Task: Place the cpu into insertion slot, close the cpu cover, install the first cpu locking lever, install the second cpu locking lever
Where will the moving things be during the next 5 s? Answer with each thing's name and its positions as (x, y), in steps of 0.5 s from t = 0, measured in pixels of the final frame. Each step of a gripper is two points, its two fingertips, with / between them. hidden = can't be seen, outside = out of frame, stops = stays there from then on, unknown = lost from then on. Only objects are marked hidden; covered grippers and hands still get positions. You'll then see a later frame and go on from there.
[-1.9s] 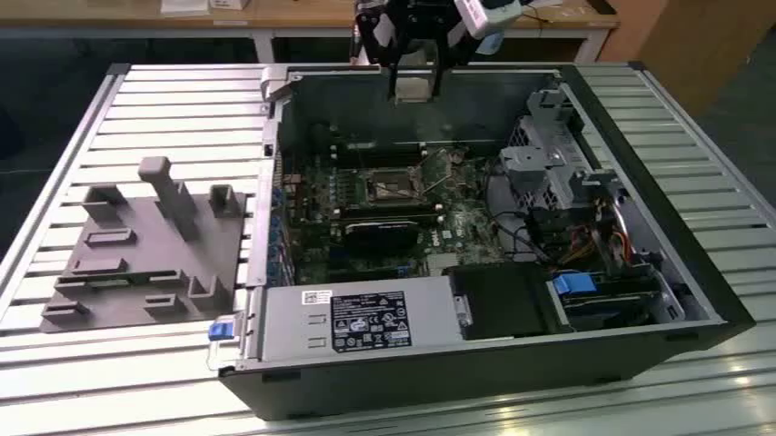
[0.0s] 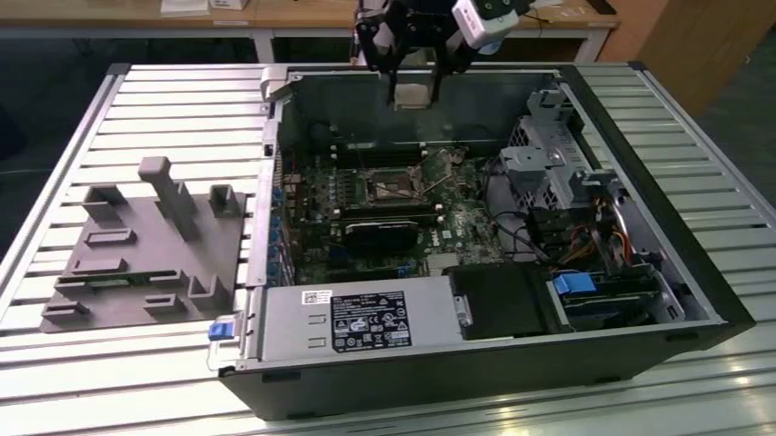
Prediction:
silver CPU chip: (412, 96) (410, 101) (407, 108) (404, 113) (402, 119) (401, 125) (400, 131) (400, 135) stops
gripper: (428, 108)/(393, 108) (426, 112)/(392, 112) (423, 118)/(390, 119) (421, 123)/(387, 123) (419, 129)/(386, 129) (417, 134)/(384, 134) (416, 139)/(384, 139) (415, 143)/(384, 144) (415, 145)/(384, 145) stops

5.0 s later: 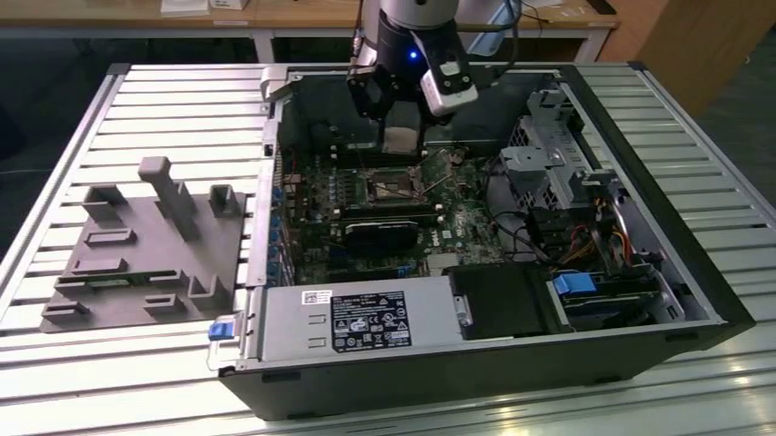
gripper: (416, 149)/(385, 146) (417, 152)/(386, 147) (418, 153)/(387, 146) (418, 155)/(388, 147) (419, 157)/(390, 147) (419, 160)/(391, 149) (420, 162)/(392, 150) (420, 165)/(393, 153) stops

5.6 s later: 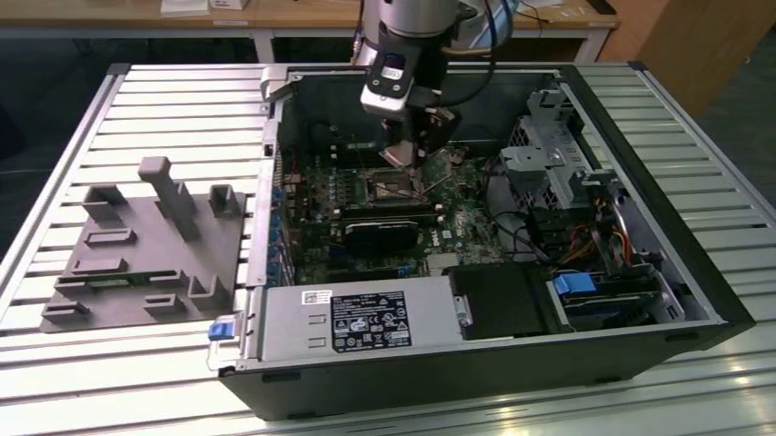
gripper: (417, 172)/(396, 154) (415, 174)/(397, 155) (414, 175)/(398, 156) (412, 177)/(399, 157) (411, 180)/(399, 159) (409, 182)/(400, 160) (407, 184)/(401, 162) stops

